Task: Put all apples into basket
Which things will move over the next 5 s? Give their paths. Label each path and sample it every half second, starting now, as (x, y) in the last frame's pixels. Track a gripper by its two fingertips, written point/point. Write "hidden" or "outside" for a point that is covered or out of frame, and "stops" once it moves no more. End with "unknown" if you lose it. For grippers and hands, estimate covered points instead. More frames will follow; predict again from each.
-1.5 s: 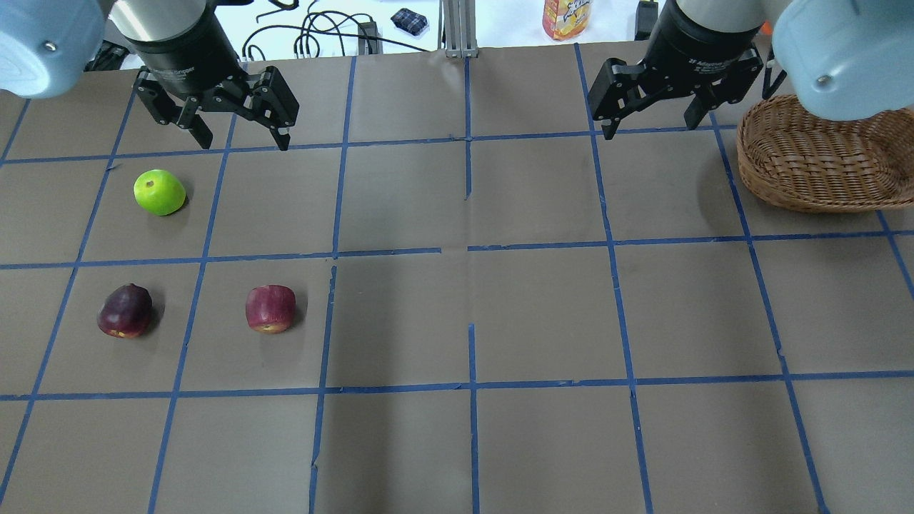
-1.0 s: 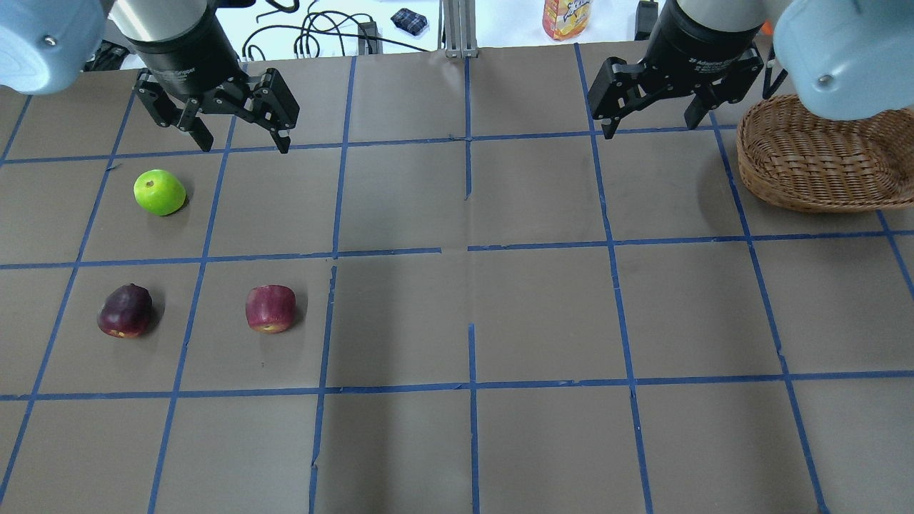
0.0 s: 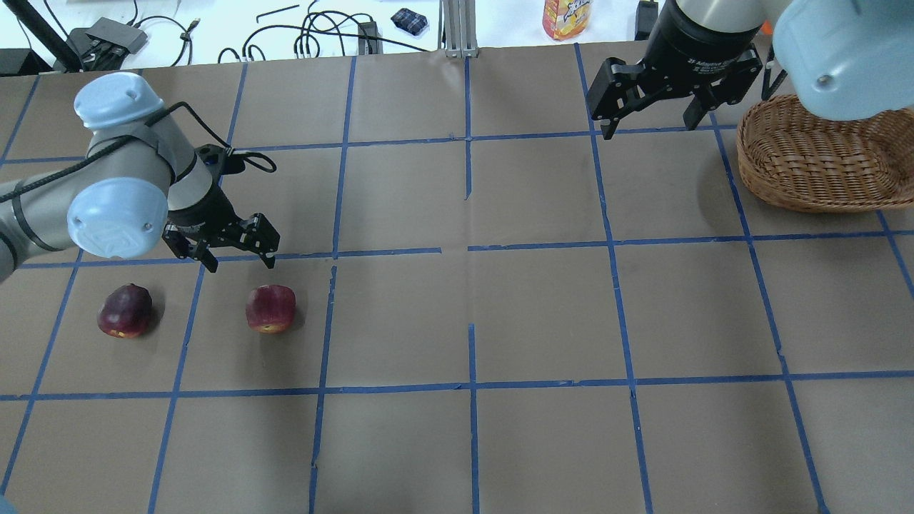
red apple: (271, 308) (270, 309) (272, 308) (324, 274) (456, 254) (497, 241) stops
robot's left gripper: (219, 268)/(272, 264) (241, 300)/(291, 295) (244, 307)/(292, 305) (301, 273)/(342, 271) (443, 251)/(485, 249) (472, 245)/(520, 242) (379, 192)/(430, 186) (211, 194)/(261, 197) (113, 247)/(160, 252) (81, 285)/(128, 289) (89, 306)/(138, 305)
robot's right gripper: (608, 133)/(684, 125) (608, 133)/(684, 125) (608, 133)/(684, 125) (608, 133)/(684, 125) (608, 132)/(684, 125) (608, 133)/(684, 125) (607, 132)/(682, 124) (546, 162)/(610, 154) (484, 214)/(538, 206) (477, 246)/(525, 239) (479, 252)/(524, 246)

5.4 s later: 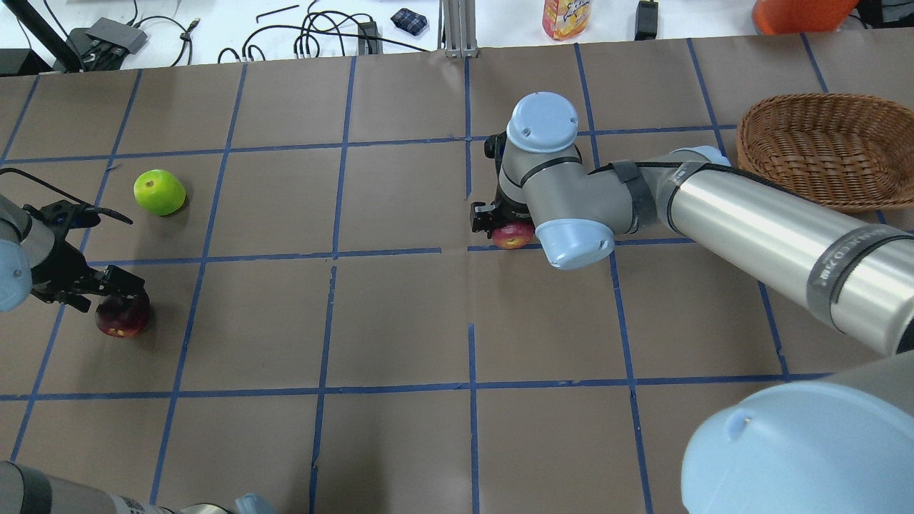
red apple: (513, 228) (642, 156) (768, 132) (823, 141) (787, 143) (778, 131) (780, 130) (780, 130) (780, 130) (780, 130) hidden
dark purple-red apple: (123, 311) (123, 311) (125, 311) (127, 311) (128, 311) (140, 305) (140, 302) (248, 279) (365, 255) (466, 238) (480, 243)
robot's left gripper: (90, 307)/(138, 304) (81, 299)/(129, 296) (92, 304)/(139, 300) (91, 301)/(138, 296) (98, 304)/(145, 297) (121, 306)/(166, 297) (125, 307)/(169, 300) (200, 273)/(241, 275) (369, 242)/(412, 239) (452, 242)/(495, 240) (450, 238)/(497, 238)
robot's right gripper: (492, 233)/(532, 229) (614, 157)/(658, 161) (743, 131)/(787, 132) (791, 146)/(830, 143) (802, 147)/(850, 145) (777, 136)/(822, 129) (703, 115)/(760, 109) (621, 124)/(692, 120) (608, 146)/(681, 141) (605, 151)/(677, 145) (591, 161)/(659, 156)

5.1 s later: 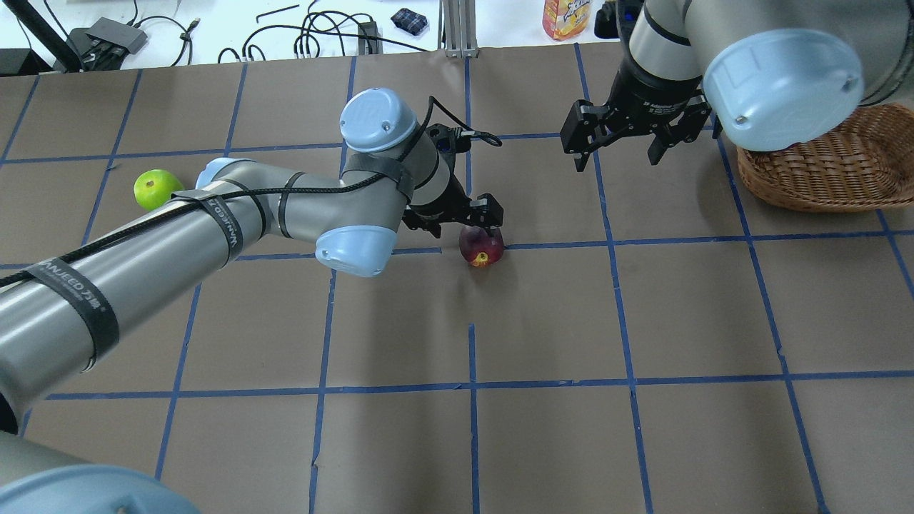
dark purple-red apple: (481, 243) (483, 243) (485, 243) (486, 245) (488, 242) (495, 232) (590, 173) (755, 140) (869, 122) (888, 125) (862, 133)
green apple: (160, 191) (160, 191) (160, 191) (160, 191) (160, 191) (160, 191) (173, 185) (253, 164) (418, 180) (479, 225) (484, 237)
robot's left gripper: (442, 234)/(491, 233) (323, 208)/(373, 197) (136, 182)/(186, 178) (119, 158)/(164, 161) (128, 168)/(169, 176) (144, 181)/(182, 188) (148, 180)/(181, 186) (239, 154)/(278, 159) (401, 174)/(444, 175) (462, 219)/(505, 219) (453, 210)/(502, 208)
robot's right gripper: (583, 165)/(650, 159) (540, 184)/(604, 179) (472, 221)/(528, 215) (463, 237)/(514, 231) (465, 251)/(513, 246) (472, 239)/(512, 235) (563, 169)/(607, 171) (725, 138)/(772, 143) (844, 124)/(885, 119) (868, 125)/(912, 120) (864, 115)/(911, 111)

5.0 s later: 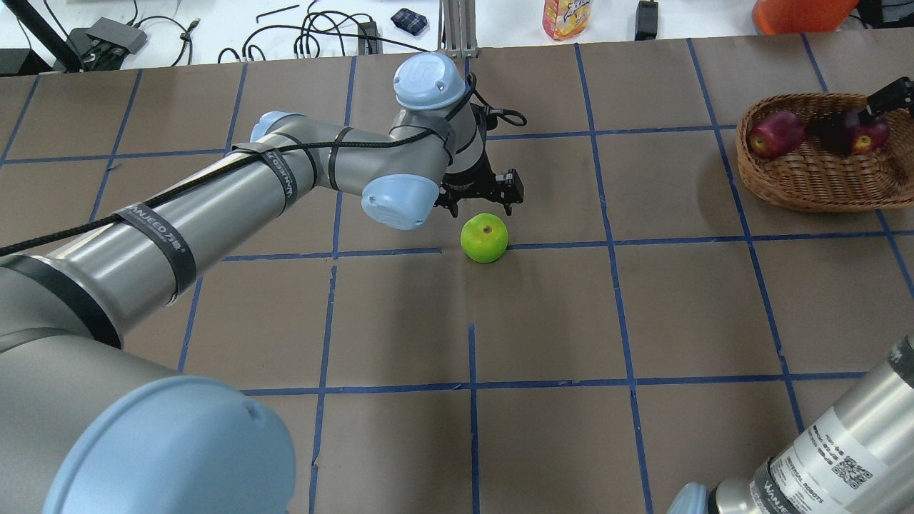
green apple: (484, 237) (484, 237) (484, 237) (484, 237) (483, 238) (491, 230) (508, 203) (648, 174) (797, 144) (839, 143) (839, 153)
robot's left gripper: (456, 213)/(505, 211) (348, 171)/(398, 171) (282, 155)/(337, 155) (245, 159)/(303, 158) (220, 161)/(283, 160) (206, 154)/(273, 152) (230, 161)/(297, 154) (234, 158)/(301, 150) stops
robot's right gripper: (865, 116)/(912, 112) (789, 92)/(836, 88) (632, 106)/(685, 108) (492, 162)/(546, 168) (457, 223)/(507, 227) (465, 241)/(514, 241) (480, 209)/(525, 210) (650, 143)/(698, 143) (799, 140)/(847, 133) (832, 137)/(885, 131) (845, 106)/(902, 100)

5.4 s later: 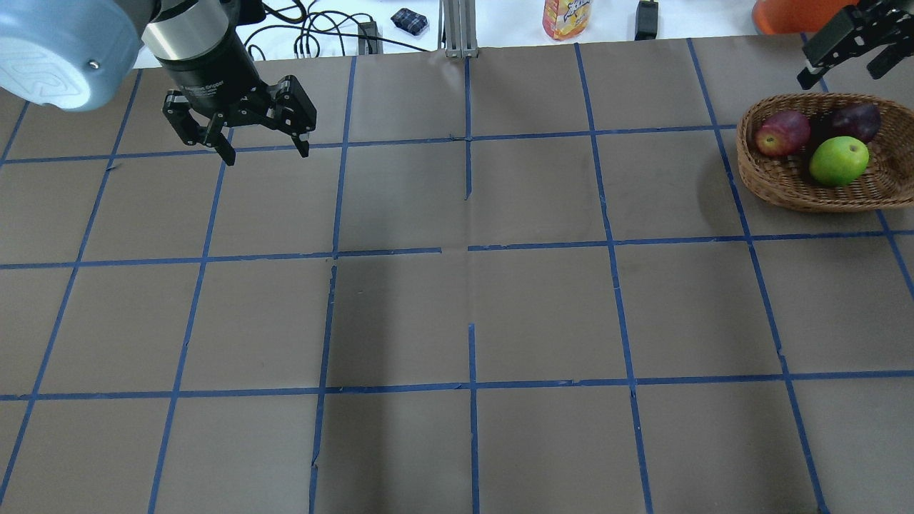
robot's right gripper: (804, 83)/(869, 74) (642, 118)/(718, 116) (602, 152)/(673, 149) (605, 149)/(677, 145) stops

